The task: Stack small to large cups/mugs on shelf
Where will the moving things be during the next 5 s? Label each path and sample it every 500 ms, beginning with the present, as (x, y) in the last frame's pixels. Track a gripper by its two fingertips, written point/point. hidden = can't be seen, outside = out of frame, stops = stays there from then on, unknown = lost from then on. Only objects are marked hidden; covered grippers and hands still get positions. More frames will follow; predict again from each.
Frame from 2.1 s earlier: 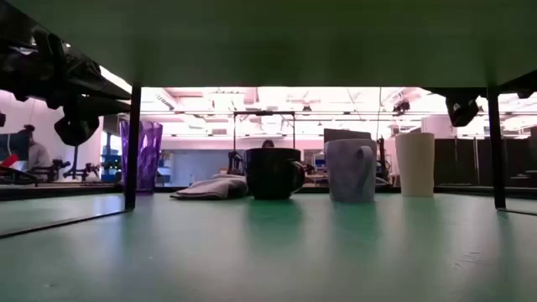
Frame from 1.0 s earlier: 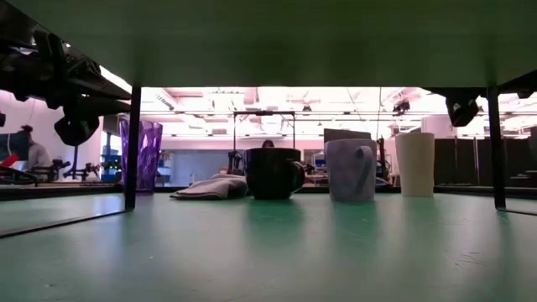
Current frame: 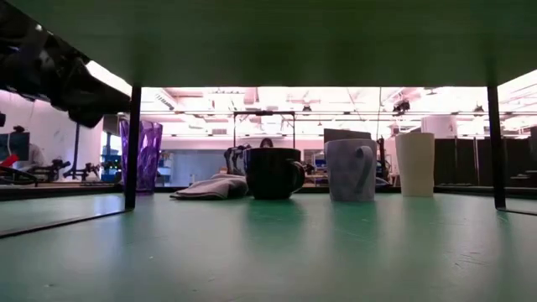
black mug: (274, 174) (274, 174) (274, 174) (274, 174) (274, 174) (274, 174) (274, 174) (273, 150) (272, 112) hidden hidden
right gripper: outside outside outside outside outside (284, 150)/(295, 152) (283, 164)/(292, 166) (286, 140)/(290, 141) (284, 102)/(289, 103) outside outside

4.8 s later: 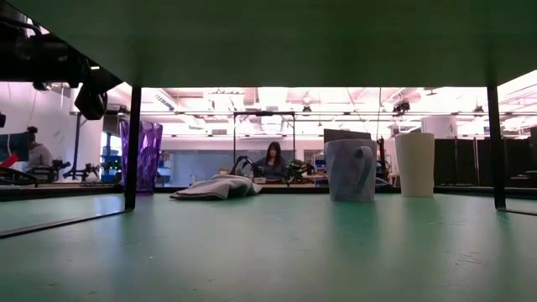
gray patterned mug: (351, 170) (351, 170) (351, 170) (351, 170) (351, 170) (351, 170) (351, 170) (347, 158) (341, 142) (336, 139) (331, 155)
right gripper: outside outside outside outside outside outside (363, 134)/(388, 141) (360, 129)/(378, 134) (356, 124)/(365, 126) (351, 125)/(355, 126) (346, 138)/(350, 139)

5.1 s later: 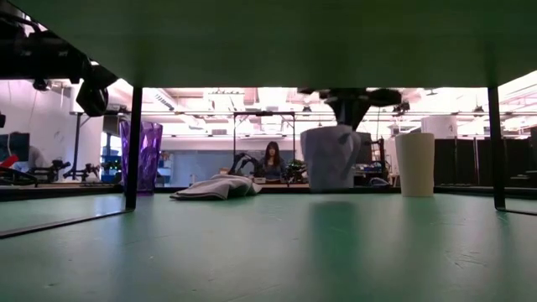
gray patterned mug: (330, 158) (323, 169) (324, 169) (324, 151) (323, 71) hidden hidden hidden hidden hidden hidden
right gripper: (345, 141)/(349, 142) (337, 154)/(343, 155) (332, 155)/(343, 157) (337, 159)/(342, 159) outside outside outside outside outside outside outside

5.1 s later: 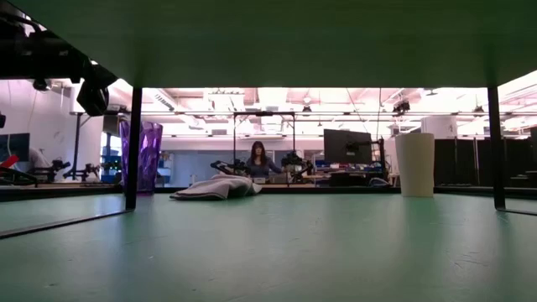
tall cream cup: (415, 164) (415, 164) (415, 164) (415, 164) (415, 164) (412, 160) (401, 142) hidden hidden hidden hidden
right gripper: outside outside outside (387, 98)/(405, 102) (388, 138)/(405, 138) (391, 151)/(404, 149) (387, 129)/(392, 128) outside outside outside outside

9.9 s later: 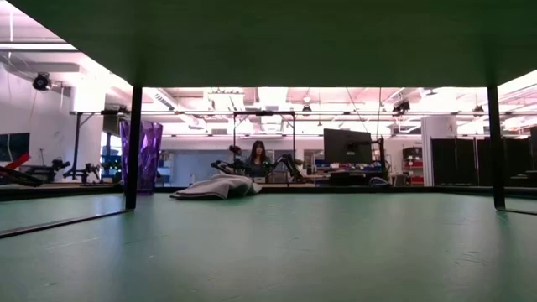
translucent purple tumbler: (140, 157) (140, 157) (140, 157) (140, 157) (140, 157) (140, 157) (140, 157) (140, 157) (132, 134) (151, 81) hidden
left gripper: outside outside outside outside (133, 95)/(140, 92) (134, 105)/(145, 106) (132, 122)/(140, 122) (128, 139)/(136, 138) (123, 115)/(128, 115) outside outside

